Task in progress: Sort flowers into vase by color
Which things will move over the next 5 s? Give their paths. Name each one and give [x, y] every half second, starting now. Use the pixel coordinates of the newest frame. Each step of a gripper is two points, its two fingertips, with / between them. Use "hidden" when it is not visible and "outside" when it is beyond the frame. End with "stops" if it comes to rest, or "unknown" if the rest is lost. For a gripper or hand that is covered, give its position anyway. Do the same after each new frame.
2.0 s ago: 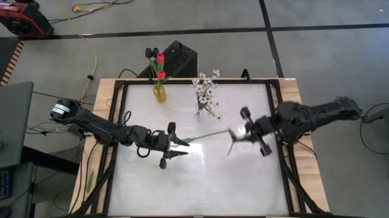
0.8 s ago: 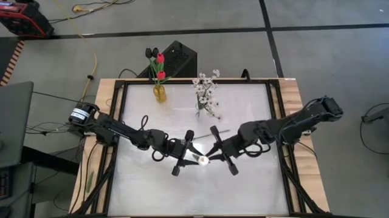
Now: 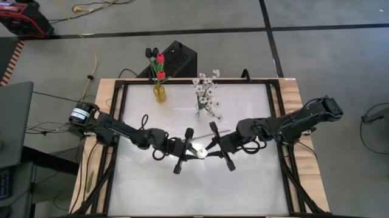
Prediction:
white tulip: [199, 153] [194, 146] [192, 121] [190, 108] [187, 99] [185, 93] [189, 90] [192, 88] [195, 94] stops
robot's left gripper: [205, 158]/[204, 158] [202, 148]/[202, 148] [196, 118]/[196, 118] [198, 106]/[198, 106] [193, 100]/[193, 100] [193, 97]/[193, 97] [196, 96]/[196, 96] [195, 96]/[195, 96] [195, 100]/[197, 103] [189, 100]/[191, 105] [177, 124]/[178, 129]
robot's right gripper: [200, 155]/[199, 153] [209, 158]/[204, 147] [215, 159]/[210, 148] [218, 163]/[213, 152] [220, 165]/[215, 155] [216, 167]/[211, 157] [213, 160]/[208, 150] [211, 142]/[208, 132] [212, 131]/[209, 121] [227, 128]/[223, 117] [225, 170]/[218, 160]

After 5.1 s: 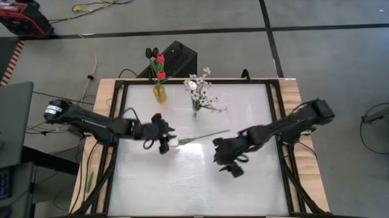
white tulip: [191, 139] [191, 139] [190, 139] [198, 147] [198, 155] [196, 144] [195, 143] [194, 142] [193, 141] [189, 120] [183, 95]
robot's left gripper: [176, 129]/[177, 134] [177, 140]/[178, 145] [178, 140]/[178, 145] [179, 140]/[179, 145] [182, 134]/[183, 139] [202, 146]/[202, 152] [208, 149]/[207, 155] [208, 147]/[207, 153] [207, 148]/[207, 148] [197, 125]/[197, 125] [191, 98]/[191, 98]
robot's right gripper: [220, 170]/[215, 161] [198, 146]/[198, 139] [200, 141]/[200, 135] [206, 149]/[206, 148] [208, 153]/[208, 152] [202, 148]/[202, 147] [200, 147]/[200, 147] [200, 146]/[200, 145] [200, 148]/[199, 144] [205, 149]/[203, 139] [205, 149]/[204, 139]

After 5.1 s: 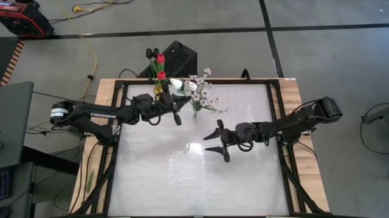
white tulip: [182, 90] [188, 94] [190, 94] [192, 93] [193, 94] [195, 99] [191, 101] stops
robot's left gripper: [191, 98]/[191, 98] [196, 100]/[196, 100] [196, 101]/[196, 101] [195, 103]/[195, 103] [197, 104]/[197, 104] [198, 106]/[199, 108] [190, 103]/[192, 108] [180, 118]/[181, 124] [176, 137]/[176, 143] [168, 139]/[169, 145] [159, 133]/[160, 138]
robot's right gripper: [205, 149]/[204, 139] [205, 148]/[204, 138] [206, 148]/[205, 138] [205, 146]/[204, 136] [205, 145]/[204, 136] [205, 145]/[205, 136] [205, 142]/[205, 132] [212, 142]/[212, 133] [220, 159]/[218, 150] [213, 159]/[213, 150] [214, 140]/[214, 134]

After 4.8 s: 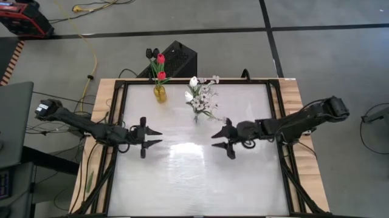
robot's left gripper: [163, 135]/[163, 141] [155, 130]/[155, 136] [150, 126]/[150, 132] [151, 127]/[151, 133] stops
robot's right gripper: [212, 146]/[212, 139] [218, 140]/[218, 134] [225, 132]/[225, 128] [230, 133]/[229, 130] [236, 129]/[236, 129] [239, 124]/[239, 123] stops

